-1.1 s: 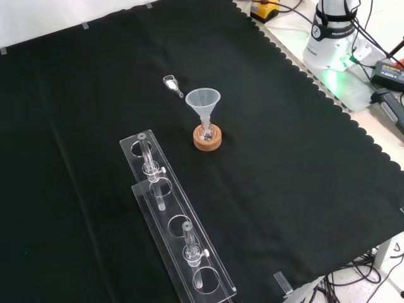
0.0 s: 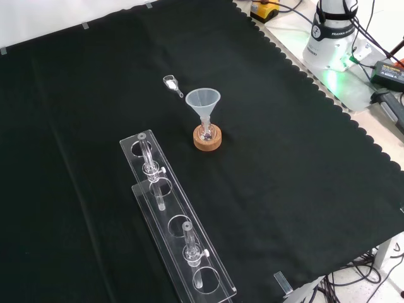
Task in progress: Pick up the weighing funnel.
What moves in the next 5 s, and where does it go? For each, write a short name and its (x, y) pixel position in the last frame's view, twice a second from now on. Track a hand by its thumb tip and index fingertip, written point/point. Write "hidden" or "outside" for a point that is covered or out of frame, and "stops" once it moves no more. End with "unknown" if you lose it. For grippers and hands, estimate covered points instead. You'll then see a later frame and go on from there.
white and black robot hand: outside outside (170, 41)/(132, 24) (180, 57)/(142, 51) (187, 66)/(151, 64) (189, 70)/(152, 70) (188, 74)/(151, 74) (186, 79)/(151, 77) (186, 82)/(152, 80) (186, 84)/(154, 82) (186, 84)/(156, 82)

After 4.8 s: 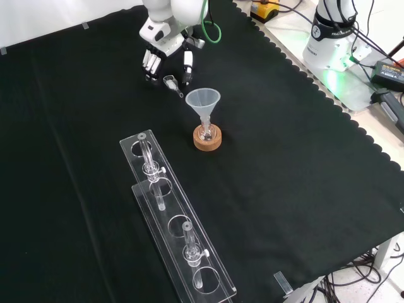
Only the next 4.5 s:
small glass weighing funnel: (172, 85) (172, 85) (172, 85) (173, 85) (174, 84) (175, 83) (176, 82) (178, 80) (175, 71) (168, 51)
white and black robot hand: (186, 85)/(156, 83) (185, 83)/(157, 81) (184, 86)/(158, 83) (183, 87)/(159, 84) (183, 87)/(161, 83) (184, 87)/(163, 83) (185, 86)/(166, 82) (187, 85)/(169, 82) (184, 77)/(165, 71) (178, 57)/(157, 49)

